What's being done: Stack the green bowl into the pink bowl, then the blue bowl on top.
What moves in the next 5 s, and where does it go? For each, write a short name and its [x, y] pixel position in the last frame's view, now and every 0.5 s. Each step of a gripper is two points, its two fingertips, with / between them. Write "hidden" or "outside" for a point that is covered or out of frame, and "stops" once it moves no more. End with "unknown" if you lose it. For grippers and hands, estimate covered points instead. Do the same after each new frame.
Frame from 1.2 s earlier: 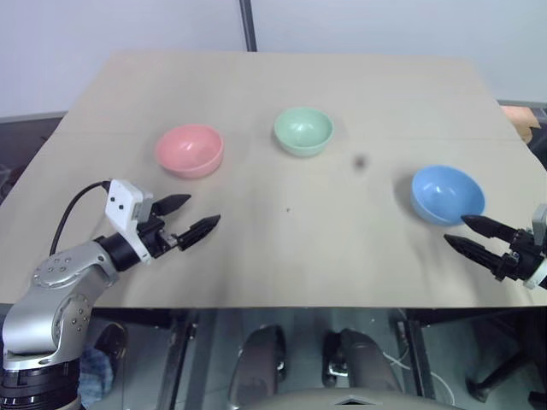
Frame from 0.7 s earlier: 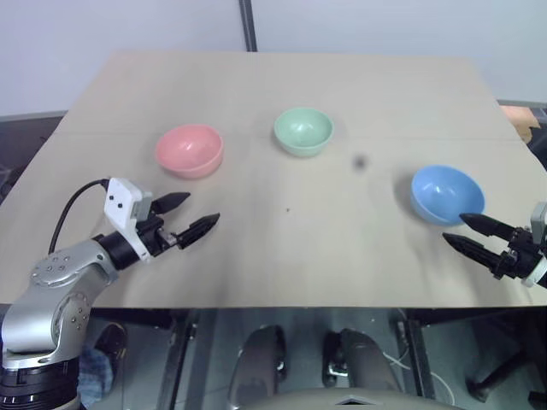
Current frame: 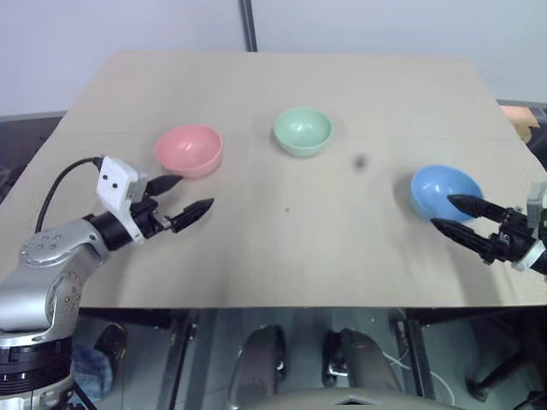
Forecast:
pink bowl: [190, 151] [190, 151] [191, 150] [207, 148] [277, 193] [284, 207] stops
green bowl: [303, 132] [303, 132] [303, 132] [303, 132] [303, 132] [303, 132] [303, 132] [303, 132] [303, 132] [302, 127] [297, 118]
left gripper: [183, 177]/[215, 199] [182, 164]/[209, 191] [197, 160]/[216, 179] [222, 170]/[227, 175] [276, 219]/[276, 226] [290, 231]/[280, 257] [286, 191]/[276, 232] [284, 129]/[284, 171] [299, 129]/[298, 167] [305, 136]/[304, 162] [302, 142]/[301, 148]
right gripper: [446, 196]/[430, 220] [423, 185]/[407, 210] [415, 177]/[400, 203] [415, 176]/[398, 203] [413, 173]/[397, 201] [412, 173]/[396, 200] [411, 170]/[395, 199] [412, 167]/[397, 195] [432, 166]/[412, 190] [456, 167]/[430, 187] [459, 167]/[432, 186]

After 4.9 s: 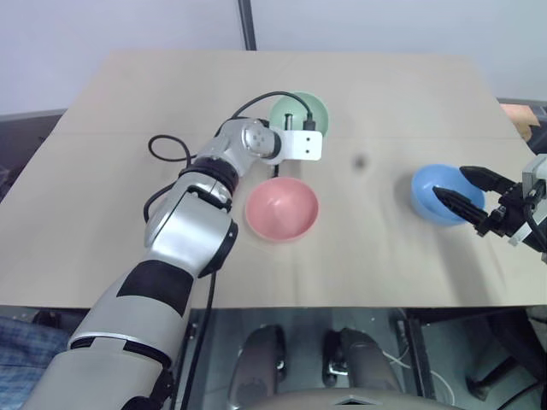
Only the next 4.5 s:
green bowl: [299, 119] [296, 140] [292, 171] [281, 205] [277, 205] stops
blue bowl: [447, 195] [444, 193] [442, 192] [446, 194] [443, 193] [441, 191] [415, 189] [356, 192] [297, 195] [274, 198]
left gripper: [303, 142]/[303, 148] [288, 165]/[286, 171] [275, 192]/[267, 203] [282, 195]/[256, 225] [275, 135]/[267, 180] [209, 131]/[221, 167] [191, 133]/[209, 167] [184, 133]/[205, 165] [177, 133]/[201, 163] [174, 132]/[199, 161]
right gripper: [459, 168]/[432, 188] [458, 166]/[431, 185] [456, 164]/[429, 184] [452, 164]/[426, 184] [448, 183]/[423, 200] [432, 200]/[412, 213] [398, 199]/[385, 209] [341, 198]/[333, 215] [284, 198]/[281, 221] [258, 192]/[257, 227]

